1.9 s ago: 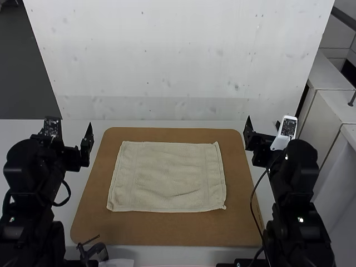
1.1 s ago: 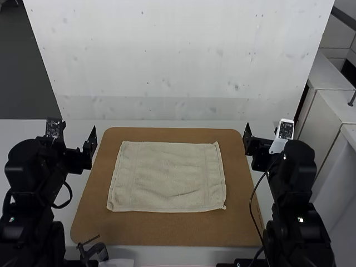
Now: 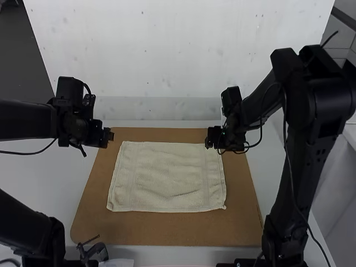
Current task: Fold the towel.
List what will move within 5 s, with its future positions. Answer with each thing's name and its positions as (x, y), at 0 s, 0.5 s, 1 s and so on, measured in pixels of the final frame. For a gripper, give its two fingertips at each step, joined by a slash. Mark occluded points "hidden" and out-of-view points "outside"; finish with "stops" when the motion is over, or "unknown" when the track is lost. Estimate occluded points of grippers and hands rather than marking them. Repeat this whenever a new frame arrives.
beige towel: (168, 177) (168, 177) (168, 177) (168, 177) (168, 177) (172, 167) (174, 149) (174, 156) (174, 164) (175, 172) (175, 174)
left gripper: (93, 138)/(113, 136) (94, 136)/(113, 134) (100, 144)/(118, 145) (108, 144)/(129, 146) (123, 146)/(126, 147) (126, 133)/(128, 134) (125, 115)/(127, 116) (123, 134)/(126, 134) (122, 152)/(124, 153) (121, 170)/(123, 171) (119, 171)/(128, 174)
right gripper: (207, 147)/(226, 148) (206, 150)/(222, 147) (208, 148)/(211, 148) (208, 148)/(211, 148) (208, 149)/(211, 149) (213, 141)/(216, 141) (216, 122)/(220, 122) (220, 136)/(223, 136) (223, 149)/(226, 149) (226, 163)/(229, 163) (223, 162)/(232, 162)

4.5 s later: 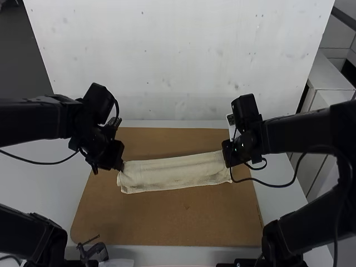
beige towel: (175, 172) (175, 174) (175, 175) (175, 176) (175, 176) (175, 176) (175, 175) (175, 175) (175, 176) (175, 176) (187, 174)
left gripper: (121, 170)/(123, 171) (119, 171)/(128, 174) (118, 172)/(133, 176) (116, 173)/(137, 178) (120, 185)/(139, 189) (134, 183)/(139, 184) (130, 170)/(132, 171) (118, 161)/(125, 162) (102, 159)/(123, 160) (94, 150)/(116, 150) (87, 147)/(112, 145)
right gripper: (226, 163)/(229, 163) (223, 162)/(232, 162) (220, 161)/(235, 161) (217, 160)/(238, 160) (217, 161)/(237, 162) (217, 163)/(237, 163) (217, 163)/(237, 163) (218, 163)/(237, 163) (220, 164)/(239, 164) (220, 167)/(230, 167) (232, 167)/(236, 166)

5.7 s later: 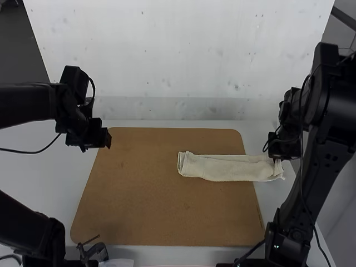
beige towel: (230, 167) (214, 165) (205, 164) (203, 164) (202, 165) stops
left gripper: (84, 152)/(109, 149) (77, 156)/(102, 151) (72, 158)/(98, 153) (73, 159)/(98, 154) (73, 161)/(99, 155) (73, 162)/(99, 156) (75, 157)/(100, 152) (76, 153)/(101, 148) (78, 147)/(103, 142) (78, 134)/(104, 131) (75, 122)/(101, 121)
right gripper: (274, 161)/(278, 161) (220, 151)/(223, 151) (187, 150)/(191, 150) (185, 155)/(188, 155) (182, 161)/(186, 160) (180, 166)/(184, 165) (190, 148)/(200, 148) (200, 130)/(217, 131) (216, 113)/(239, 115) (253, 102)/(281, 108) (268, 105)/(297, 113)

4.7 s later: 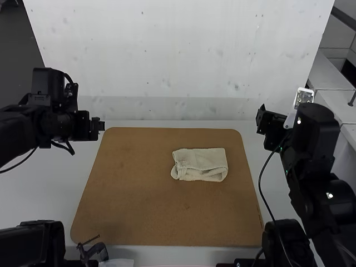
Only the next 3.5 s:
left gripper: (77, 129)/(103, 126) (73, 118)/(100, 117) (61, 111)/(93, 111) (57, 117)/(90, 120) (66, 123)/(96, 127) (70, 125)/(99, 131) stops
right gripper: (264, 103)/(293, 112) (271, 106)/(300, 113) (274, 103)/(304, 111) (270, 105)/(300, 112) (261, 116)/(290, 122) (254, 124)/(282, 130) (251, 126)/(279, 131) (251, 126)/(279, 131)

